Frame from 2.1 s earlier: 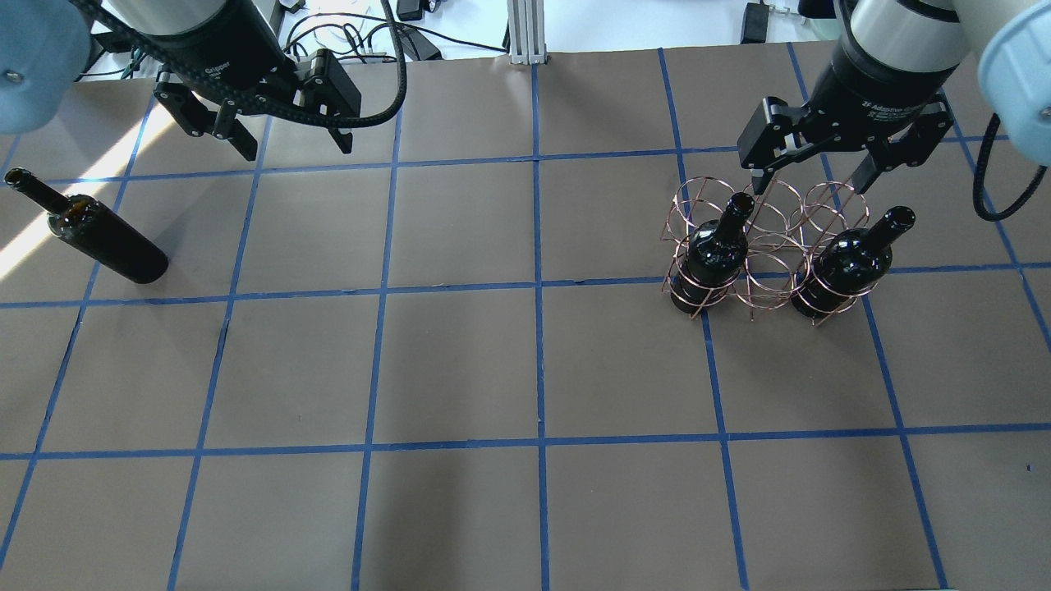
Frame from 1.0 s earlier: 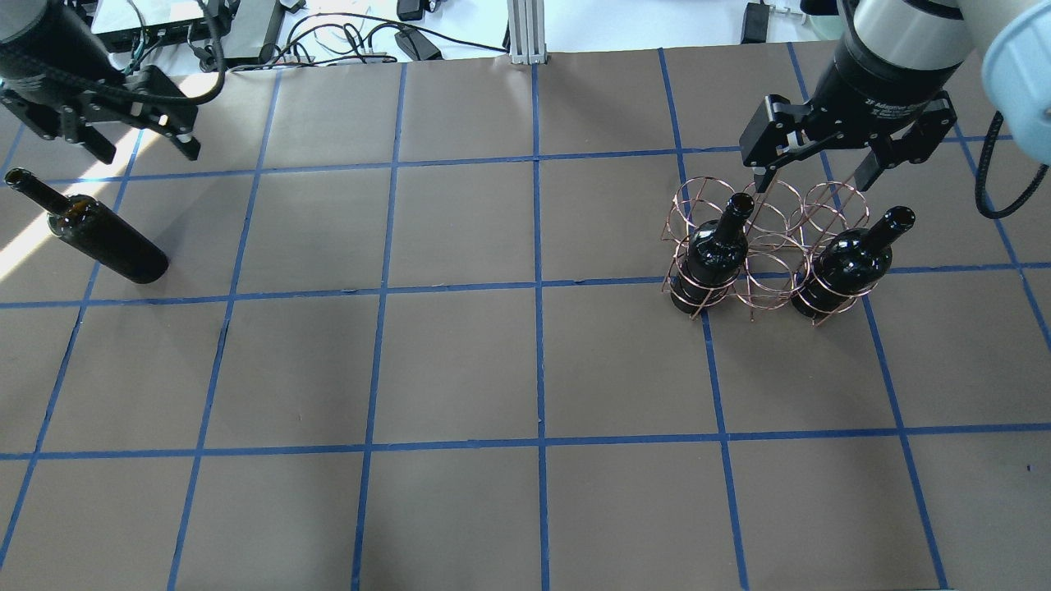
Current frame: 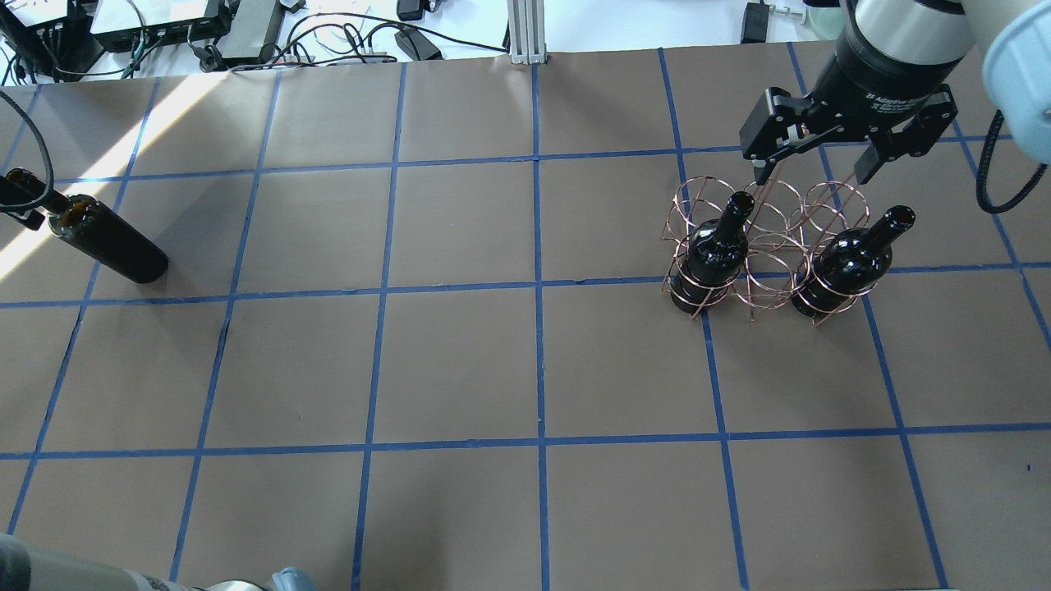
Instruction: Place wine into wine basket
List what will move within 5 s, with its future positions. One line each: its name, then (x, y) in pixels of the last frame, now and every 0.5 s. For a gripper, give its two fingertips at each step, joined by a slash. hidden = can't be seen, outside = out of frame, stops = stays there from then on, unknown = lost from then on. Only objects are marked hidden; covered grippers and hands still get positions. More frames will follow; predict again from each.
dark wine bottle: (95, 231) (95, 231) (95, 231) (99, 231) (101, 233) (103, 242) (145, 307) (232, 354) (336, 373) (387, 374) (399, 376)
robot's left gripper: outside/(32, 219) outside/(46, 199) (9, 185)/(40, 188) (25, 173)/(52, 176) (27, 168)/(48, 171) (21, 174)/(43, 177) (56, 255)/(79, 254) (162, 305)/(188, 301) (285, 331)/(312, 323) (341, 333)/(368, 323) (357, 339)/(384, 330)
robot's right gripper: (762, 177)/(856, 177) (763, 174)/(858, 173) (765, 173)/(860, 172) (765, 174)/(861, 173) (765, 174)/(861, 173) (769, 173)/(865, 171) (770, 172)/(866, 166) stops

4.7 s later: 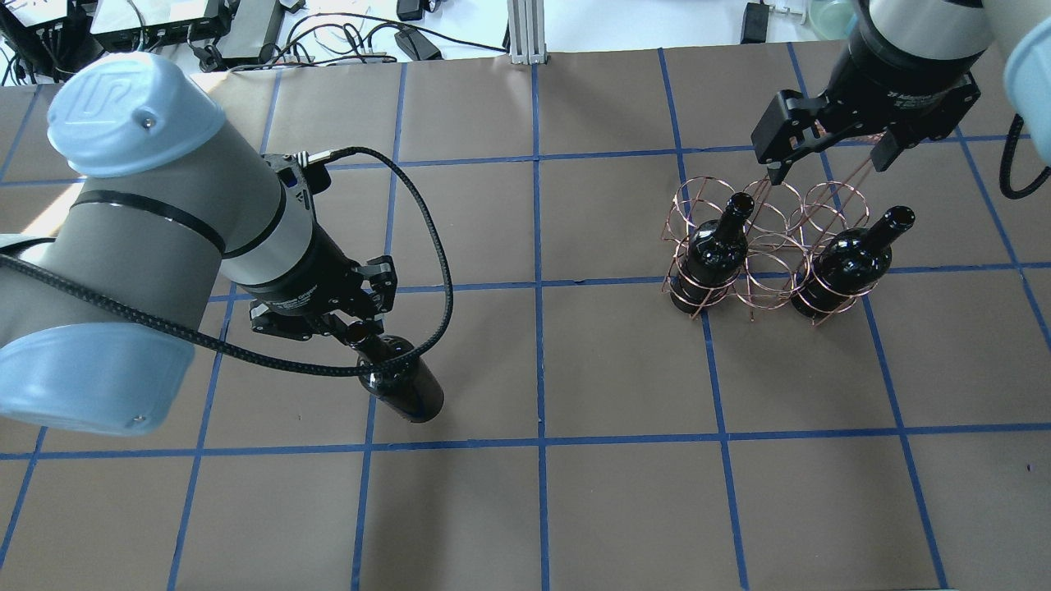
robot's left gripper: (350, 334)/(377, 325) (359, 339)/(386, 331) (363, 338)/(390, 329) (367, 339)/(399, 328) (320, 294)/(398, 273) (224, 220)/(311, 199) (173, 169)/(264, 152) (78, 155)/(170, 134) (63, 155)/(155, 133) stops
robot's right gripper: (776, 176)/(873, 164) (774, 176)/(871, 165) (772, 179)/(869, 168) (773, 182)/(869, 171) (771, 187)/(868, 176) (688, 207)/(787, 201) (568, 257)/(665, 258) (491, 292)/(583, 296) (412, 322)/(497, 331) (365, 340)/(446, 352) (357, 343)/(436, 354)

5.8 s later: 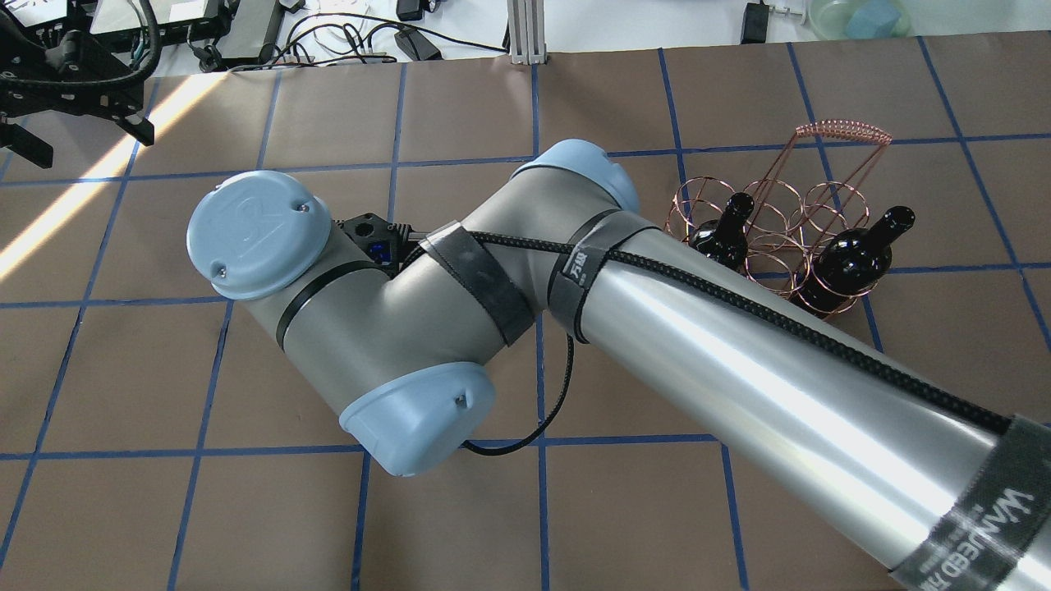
dark wine bottle: hidden hidden hidden (540, 348) (621, 329) (737, 302) (824, 276) (813, 254) (802, 232) (797, 231) (788, 244)
robot's left gripper: (52, 158)/(147, 137) (55, 163)/(150, 142) (56, 164)/(150, 143) (59, 165)/(153, 145) (110, 167)/(202, 146) (214, 187)/(306, 171) (215, 168)/(308, 166) (207, 138)/(301, 139) (233, 151)/(323, 150) (233, 139)/(323, 139) (226, 147)/(318, 147)
robot's right gripper: (376, 366)/(429, 371) (386, 367)/(416, 369) (387, 346)/(415, 348) (467, 316)/(498, 314) (664, 305)/(700, 298) (793, 293)/(827, 283) (849, 218)/(880, 208) (835, 179)/(864, 169) (824, 182)/(850, 172) (819, 189)/(844, 178) (802, 209)/(826, 199)

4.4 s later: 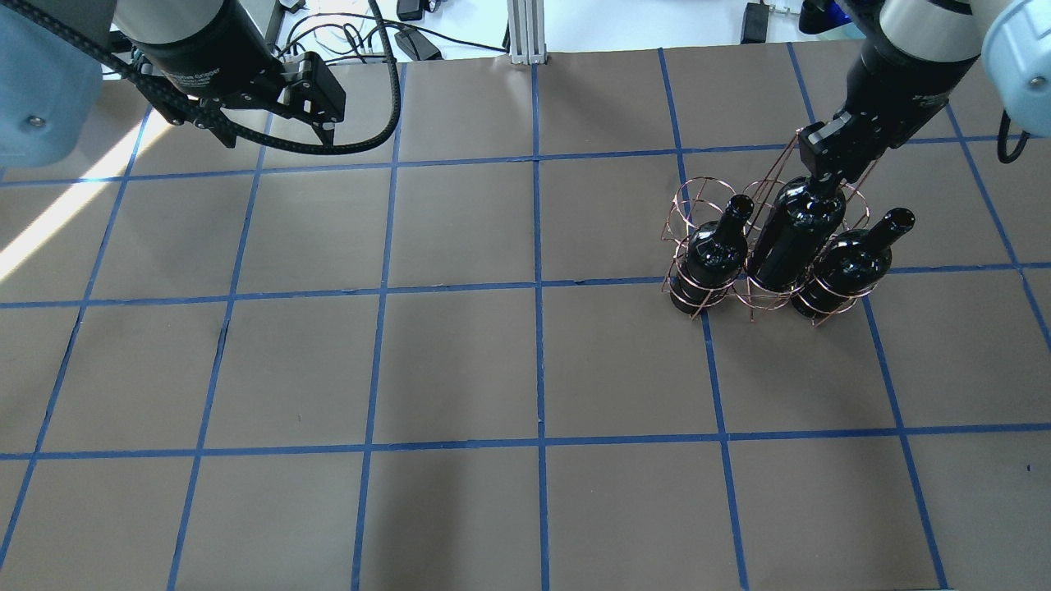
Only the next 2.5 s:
dark wine bottle: (800, 228) (789, 241) (783, 255) stops
robot's left gripper: (235, 139)/(325, 138) (226, 144)/(318, 145) (233, 161)/(323, 158) (234, 164)/(325, 161) stops
robot's right gripper: (820, 187)/(846, 177) (804, 204)/(828, 194) (799, 220)/(823, 211) (787, 187)/(854, 167) (739, 184)/(833, 163) (724, 177)/(818, 154)

